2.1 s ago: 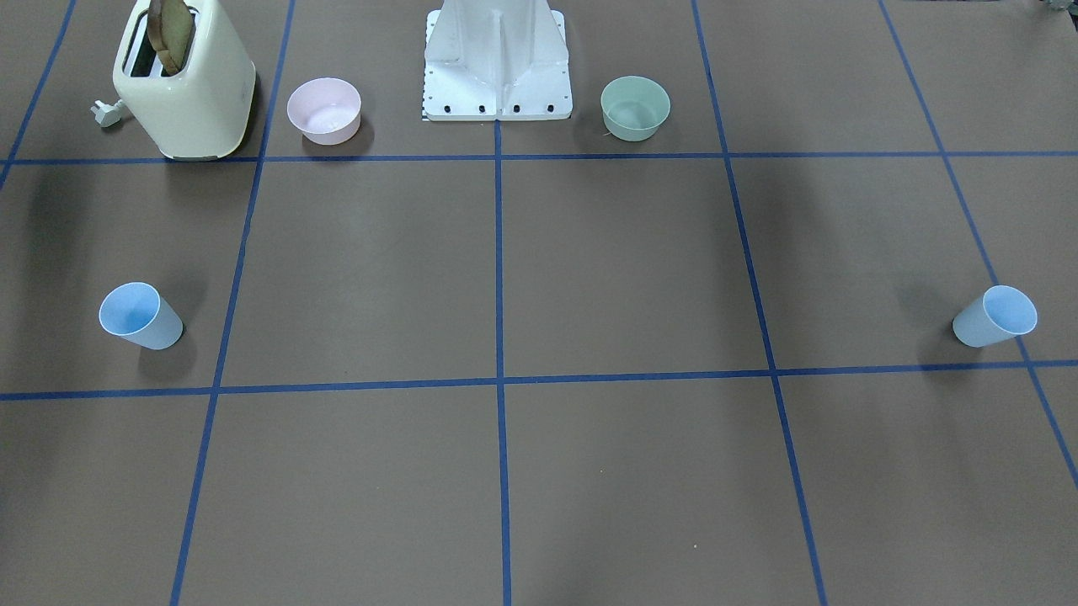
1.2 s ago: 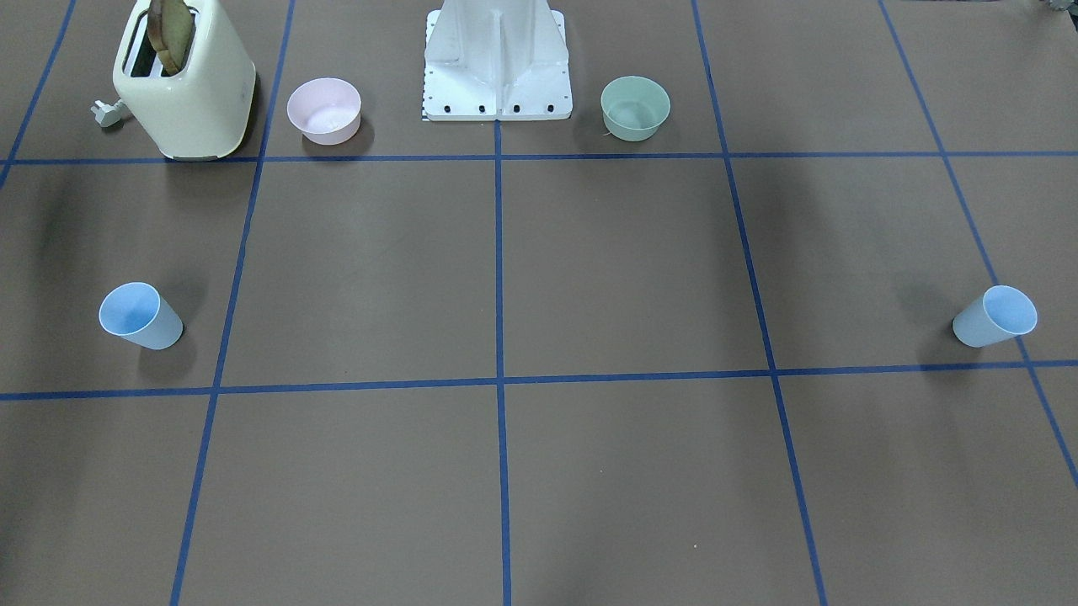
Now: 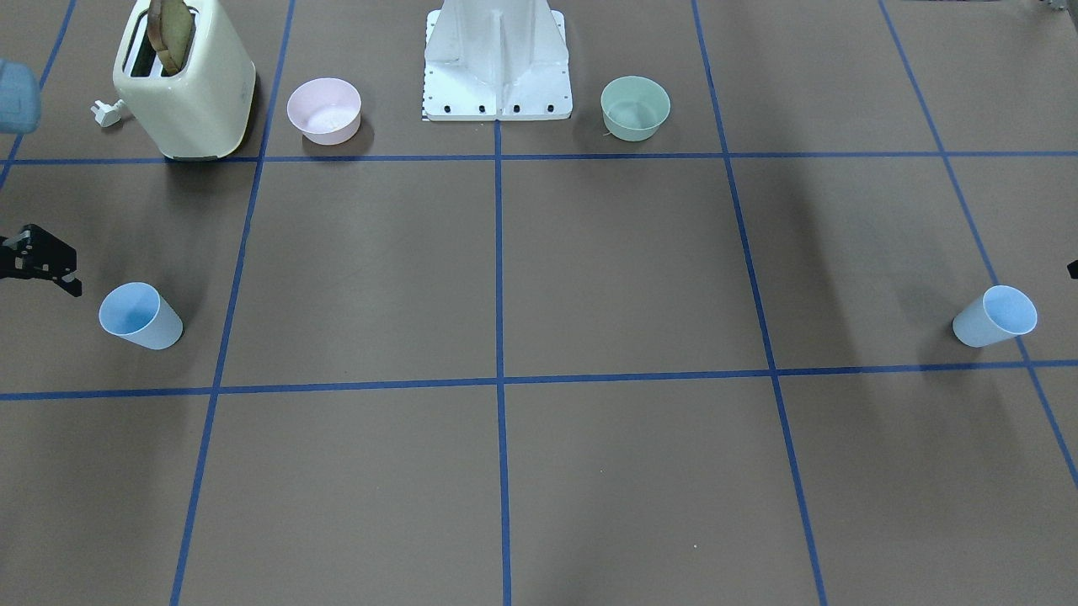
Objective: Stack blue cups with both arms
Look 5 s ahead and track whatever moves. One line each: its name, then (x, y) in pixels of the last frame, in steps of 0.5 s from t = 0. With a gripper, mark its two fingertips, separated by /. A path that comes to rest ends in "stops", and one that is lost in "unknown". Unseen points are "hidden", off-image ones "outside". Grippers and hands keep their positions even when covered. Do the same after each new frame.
light blue cup: (994, 316) (994, 316) (994, 316) (994, 316) (994, 316) (989, 313) (972, 309) (934, 303) (772, 285) (638, 266) (563, 253)
robot's left gripper: outside/(1072, 273) outside/(1053, 296) outside/(1034, 313) (1069, 319)/(1018, 312) (1054, 314)/(1011, 308) (1026, 313)/(999, 308) (1005, 312)/(1003, 312) (964, 299)/(963, 299) (791, 284)/(789, 284) (659, 257)/(657, 257) (571, 240)/(569, 241)
robot's right gripper: (74, 294)/outside (88, 292)/(13, 317) (90, 292)/(16, 318) (95, 292)/(21, 318) (98, 292)/(25, 318) (99, 292)/(26, 318) (103, 292)/(30, 318) (113, 298)/(41, 323) (114, 318)/(48, 342) (132, 321)/(79, 340) (118, 330)/(114, 331)

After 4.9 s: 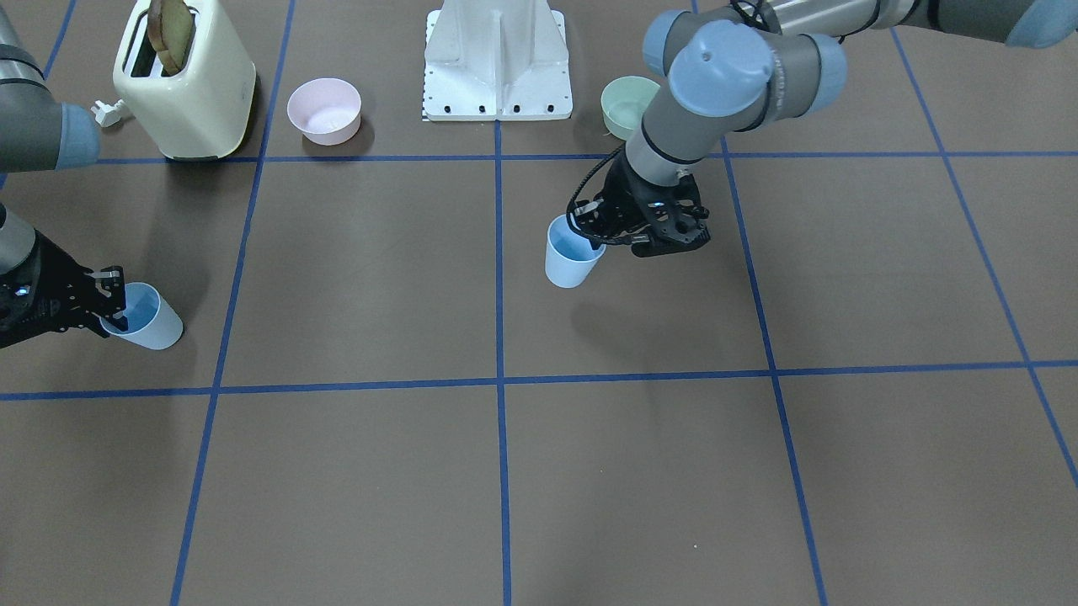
light blue cup: (143, 316) (154, 310) (164, 304) (229, 277) (309, 247) (387, 240) (466, 233) (495, 240) (495, 254) stops
light blue cup: (573, 251) (539, 258) (506, 264) (497, 268) stops
robot's left gripper: (598, 244)/(596, 244) (526, 243)/(524, 244) (521, 253)/(520, 253) (517, 257)/(511, 258) (568, 240)/(518, 243) (661, 247)/(599, 246) (717, 260)/(654, 257) (724, 260)/(662, 257) (725, 261)/(662, 258) (725, 261)/(663, 258) (741, 262)/(678, 258)
robot's right gripper: (123, 327)/(105, 334) (125, 333)/(123, 334) (130, 322)/(128, 323) (168, 287)/(166, 288) (293, 255)/(291, 256) (426, 225)/(423, 225) (470, 237)/(468, 237) (472, 246)/(470, 246) (469, 253)/(467, 254) (486, 256)/(456, 266) (475, 266)/(408, 286)

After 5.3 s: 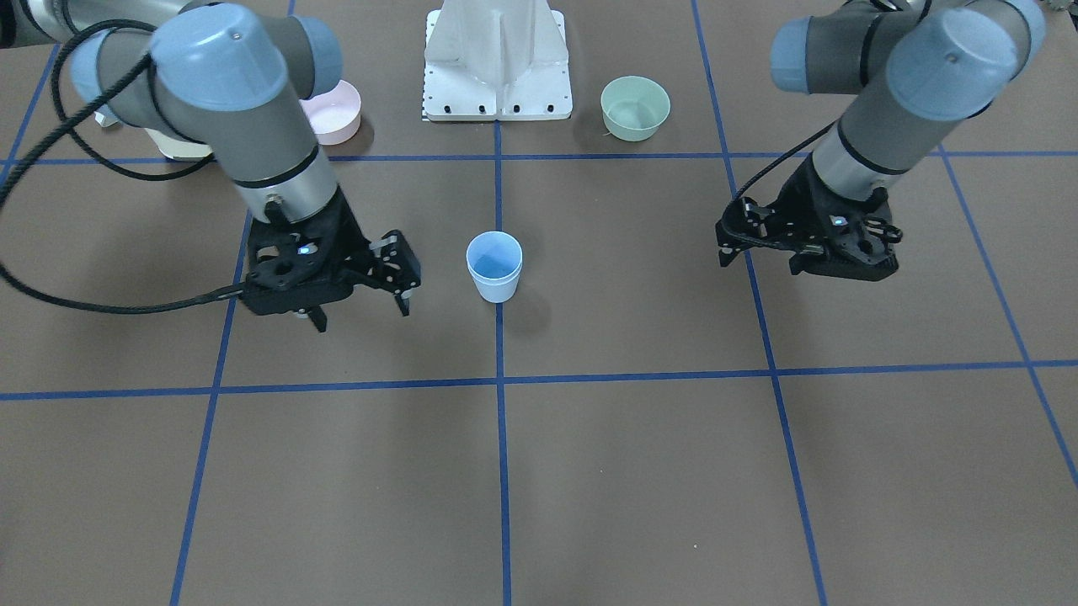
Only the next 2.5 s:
robot's left gripper: (786, 268)/(722, 260) (943, 287)/(873, 269) (1074, 291)/(1003, 267) outside/(1071, 269) outside outside
robot's right gripper: (403, 314)/(327, 329) (216, 368)/(128, 381) (73, 337)/outside outside outside outside

